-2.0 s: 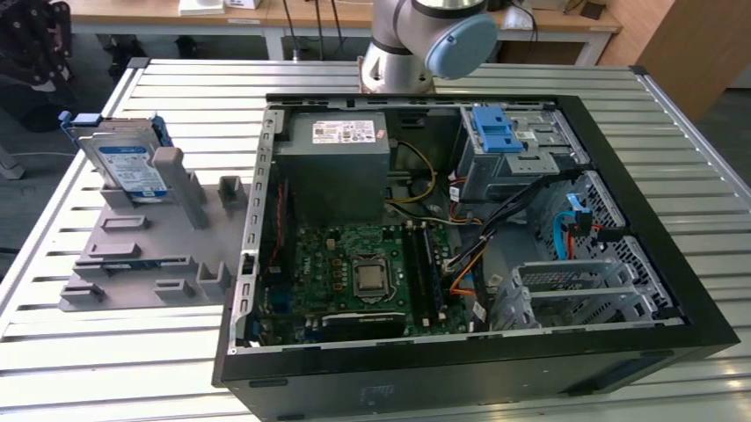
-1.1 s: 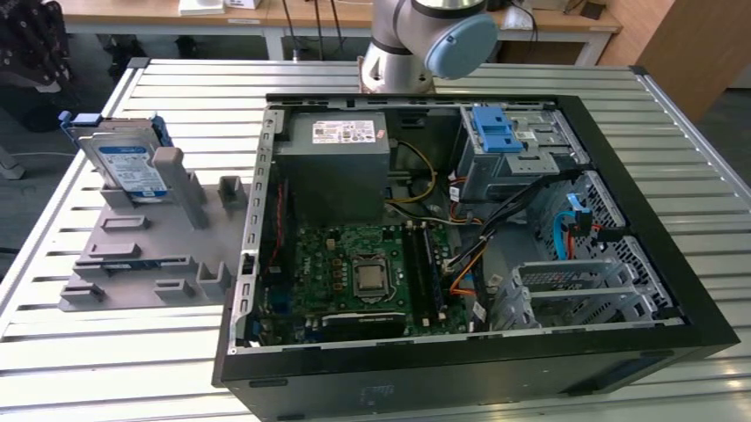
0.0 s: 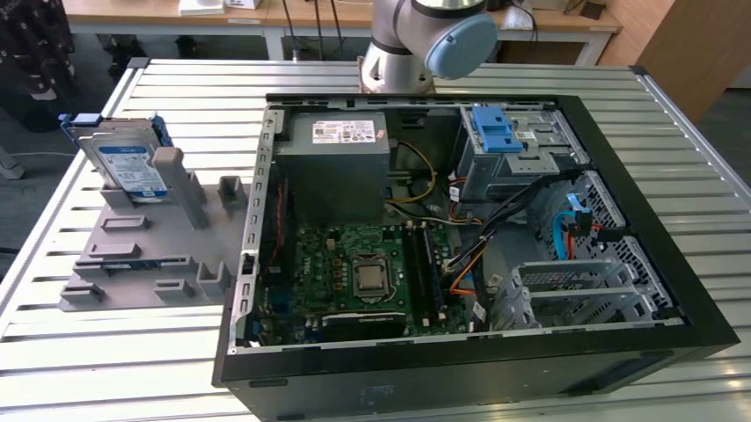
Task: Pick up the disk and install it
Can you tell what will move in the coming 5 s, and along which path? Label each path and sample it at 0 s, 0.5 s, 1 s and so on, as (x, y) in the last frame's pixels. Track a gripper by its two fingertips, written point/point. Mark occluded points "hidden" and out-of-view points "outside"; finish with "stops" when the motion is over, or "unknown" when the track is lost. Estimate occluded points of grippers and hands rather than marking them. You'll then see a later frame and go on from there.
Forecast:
gripper: (78, 104)/(67, 119) (83, 101)/(64, 125) (84, 98)/(62, 127) (87, 102)/(66, 131) (90, 108)/(70, 137) (92, 111)/(72, 140) (94, 112)/(74, 141) (96, 114)/(77, 143) (98, 115)/(79, 144) (99, 119)/(81, 145) (101, 123)/(85, 148)

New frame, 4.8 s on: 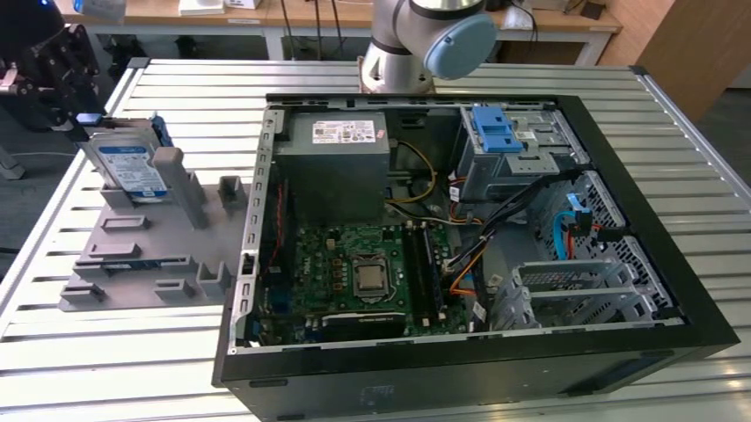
gripper: (100, 122)/(84, 146) (102, 125)/(86, 150) (104, 127)/(88, 151) (106, 129)/(91, 154) (106, 132)/(91, 156) (107, 134)/(93, 159) (108, 136)/(93, 160) (107, 139)/(96, 158) stops

